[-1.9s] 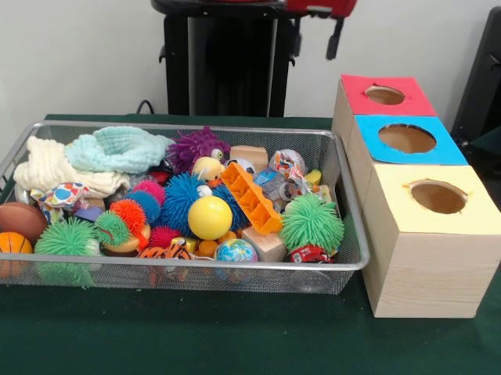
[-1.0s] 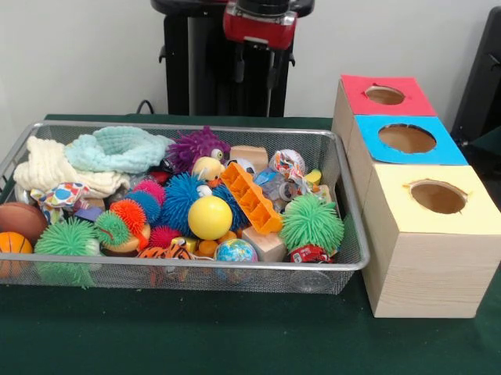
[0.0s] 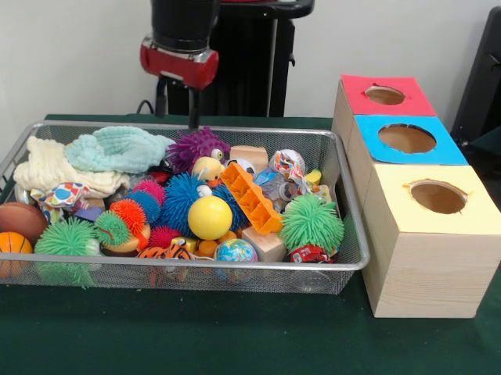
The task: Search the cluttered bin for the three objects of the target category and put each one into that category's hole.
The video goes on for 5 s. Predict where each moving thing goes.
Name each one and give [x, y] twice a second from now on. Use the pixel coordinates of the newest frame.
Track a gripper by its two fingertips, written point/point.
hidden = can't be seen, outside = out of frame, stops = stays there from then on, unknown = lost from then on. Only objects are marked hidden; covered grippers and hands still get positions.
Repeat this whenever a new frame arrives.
colorful polka-dot cloth: [60, 199] [60, 199] [60, 199] [63, 203] [64, 204] [63, 202] [65, 198] [101, 146] [164, 104] [226, 103] [323, 94]
cream knitted cloth: [63, 171] [63, 171] [63, 171] [63, 172] [63, 171] [63, 171] [64, 169] [81, 146] [69, 158] [63, 165] [63, 166]
gripper: [188, 124]/[164, 116] [142, 147]/[116, 138] [94, 177]/[68, 168] [83, 212]/[57, 203] [87, 214]/[61, 205] [72, 210]/[72, 210] [73, 200]/[73, 200] [109, 137]/[109, 137] [176, 96]/[176, 96] [242, 90]/[242, 90] [336, 78]/[336, 78]

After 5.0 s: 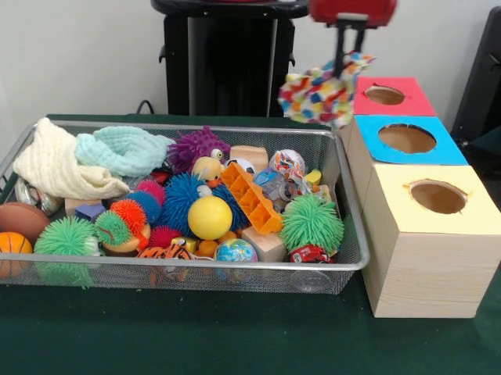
colorful polka-dot cloth: [323, 94] [392, 96] [409, 118] [421, 130] [421, 131] [429, 129] [449, 123] [460, 122] [457, 136] [446, 155] [431, 166]
gripper: [336, 78]/[336, 78] [414, 78]/[414, 78] [430, 117]/[430, 117] [443, 141]/[443, 141] [445, 137]/[445, 137] [454, 126]/[454, 126] [488, 113]/[488, 113] outside outside [488, 141]/[488, 141] [463, 156]/[463, 156]

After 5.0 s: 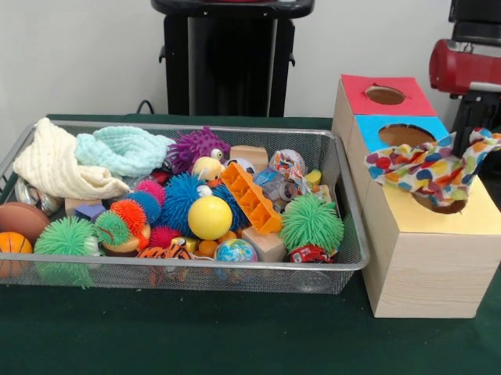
colorful polka-dot cloth: [431, 166] [427, 171] [423, 173] [416, 170] [417, 170] [418, 164] [421, 157] [422, 156] [421, 154] [418, 154] [415, 156]
gripper: [463, 156]/[463, 156] [445, 165]/[445, 165] [441, 169]/[441, 169] [459, 172]/[427, 169] [460, 176]/[427, 174] [470, 164]/[436, 163] [479, 145]/[445, 144] [479, 145]/[445, 144] [473, 143]/[439, 141] [463, 132]/[431, 130] [456, 123]/[424, 121]

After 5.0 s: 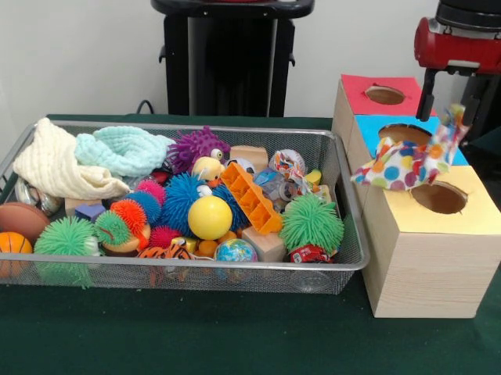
gripper: [457, 123]/[424, 120] [464, 112]/[431, 109] [469, 105]/[435, 102] [441, 113]/[431, 112] [424, 117]/[424, 117] [407, 126]/[407, 126] [393, 138]/[393, 138] [392, 136]/[392, 136] [392, 133]/[392, 133] [400, 130]/[400, 130] [423, 121]/[423, 121]

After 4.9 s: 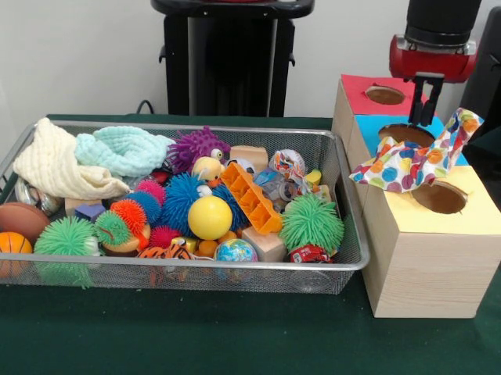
colorful polka-dot cloth: [416, 157] [416, 157] [416, 157] [416, 157] [416, 157] [416, 157] [417, 158] [419, 171] [420, 182] stops
gripper: [415, 124]/[415, 124] [435, 118]/[435, 118] [433, 127]/[433, 127] [423, 147]/[423, 147] [424, 148]/[424, 148] [425, 146]/[425, 146] [435, 148]/[435, 148] [454, 155]/[454, 155] [453, 162]/[453, 162] [451, 169]/[451, 169] [440, 179]/[440, 179]

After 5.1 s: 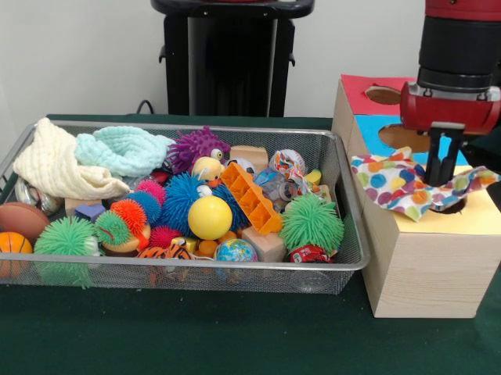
colorful polka-dot cloth: [417, 183] [410, 184] [408, 184] [416, 185] [424, 188] [424, 190] [423, 188] [422, 183] [419, 174] [419, 173] [421, 184]
gripper: [433, 184]/[433, 184] [423, 189]/[423, 189] [423, 195]/[423, 195] [426, 211]/[426, 211] [431, 223]/[431, 223] [435, 225]/[435, 225] [432, 219]/[432, 219] [428, 208]/[428, 208] [425, 194]/[425, 194] [427, 188]/[427, 188] [422, 198]/[422, 198]

